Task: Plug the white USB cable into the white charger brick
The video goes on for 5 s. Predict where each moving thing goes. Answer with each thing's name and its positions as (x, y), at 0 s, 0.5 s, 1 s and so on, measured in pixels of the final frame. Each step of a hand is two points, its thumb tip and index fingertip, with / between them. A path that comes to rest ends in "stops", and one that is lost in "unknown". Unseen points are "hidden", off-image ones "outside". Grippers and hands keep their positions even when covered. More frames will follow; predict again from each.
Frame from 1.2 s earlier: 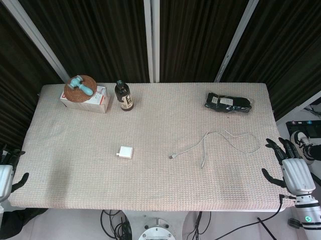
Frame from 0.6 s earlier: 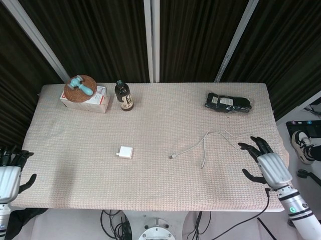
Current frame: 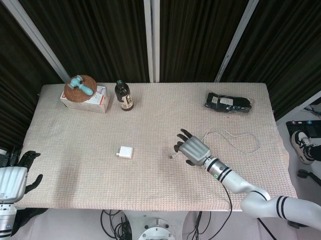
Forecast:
white charger brick: (125, 152) (125, 152) (125, 152) (125, 152) (125, 152) (125, 152) (125, 152) (125, 152) (126, 152) (126, 150) (124, 144)
white USB cable: (219, 143) (219, 143) (219, 143) (219, 143) (219, 143) (220, 142) (224, 140) (227, 139) (227, 139) (226, 139) (218, 140)
left robot hand: (41, 175)/(40, 154) (42, 175)/(40, 155) (42, 175)/(41, 155) (43, 175)/(41, 155) (46, 173)/(45, 153) (66, 168)/(69, 149) (105, 162)/(113, 145) (119, 158)/(125, 144) (122, 157)/(129, 145) (123, 156)/(129, 143) (123, 151)/(126, 137)
right robot hand: (187, 161)/(176, 151) (175, 158)/(169, 150) (174, 158)/(169, 152) (174, 158)/(170, 152) (174, 157)/(170, 152) (180, 152)/(177, 147) (193, 142)/(191, 139) (199, 138)/(198, 134) (201, 139)/(199, 135) (198, 140)/(196, 136) (178, 140)/(176, 136)

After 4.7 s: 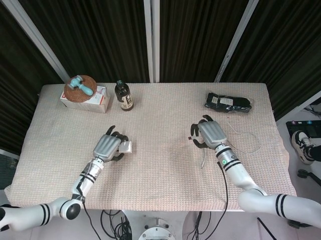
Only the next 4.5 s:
white charger brick: (125, 147) (124, 142) (129, 138) (133, 138) (132, 139) (132, 138) (133, 137) (134, 137) (126, 143) (123, 146)
white USB cable: (225, 140) (213, 141) (205, 141) (202, 142) (202, 142) (202, 141) (201, 141) (201, 140) (197, 142) (195, 143)
left robot hand: (123, 154)/(127, 140) (122, 149)/(125, 134) (128, 146)/(131, 131) (131, 146)/(134, 131) (131, 146)/(134, 131) (131, 145)/(134, 131) (132, 145)/(135, 130) (132, 145)/(134, 130) (124, 150)/(127, 136) (98, 145)/(100, 128)
right robot hand: (194, 140)/(192, 136) (164, 140)/(163, 136) (149, 140)/(148, 136) (145, 139)/(144, 135) (144, 139)/(142, 135) (143, 139)/(142, 135) (143, 138)/(142, 134) (146, 141)/(143, 127) (168, 139)/(165, 111) (204, 136)/(204, 111)

